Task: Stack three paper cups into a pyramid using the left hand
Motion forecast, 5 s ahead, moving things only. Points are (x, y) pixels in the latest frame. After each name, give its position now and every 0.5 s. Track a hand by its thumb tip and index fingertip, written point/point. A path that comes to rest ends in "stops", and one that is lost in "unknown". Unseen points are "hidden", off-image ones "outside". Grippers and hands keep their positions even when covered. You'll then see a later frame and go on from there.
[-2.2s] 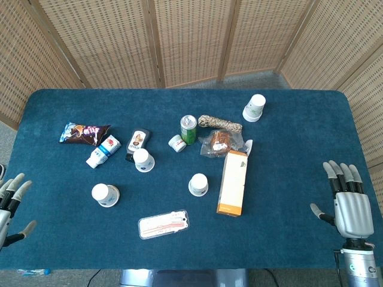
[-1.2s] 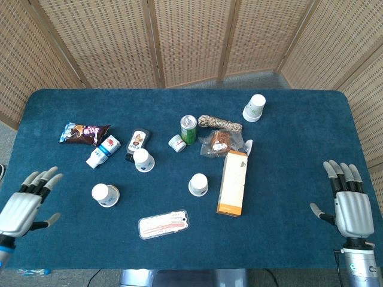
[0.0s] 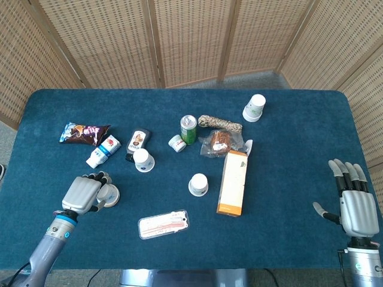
white paper cup: (107, 194) (113, 190) (133, 184) (157, 185) (169, 184) (172, 184) stops
left robot hand: (104, 202)/(111, 180) (110, 199)/(116, 179) (130, 193)/(138, 173) (155, 192)/(164, 172) (166, 191)/(175, 171) (164, 189)/(176, 160) (148, 176)/(157, 142) (140, 171)/(147, 137) (140, 172)/(147, 139) (140, 171)/(145, 145) (138, 168)/(142, 146)

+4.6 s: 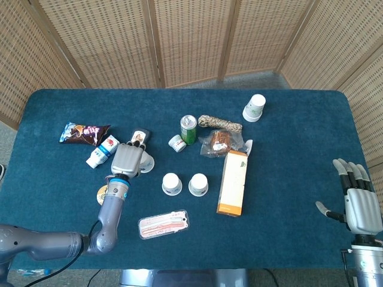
white paper cup: (143, 161) (141, 159) (137, 156) (154, 169) (174, 177) (183, 177) stops
left robot hand: (140, 170)/(145, 146) (137, 168)/(142, 146) (130, 164)/(137, 142) (144, 177)/(154, 156) (163, 185)/(178, 164) (172, 185)/(188, 163) (173, 186)/(189, 164) (174, 188)/(192, 161) (169, 184)/(191, 150) (132, 180)/(148, 143) (78, 190)/(87, 152)

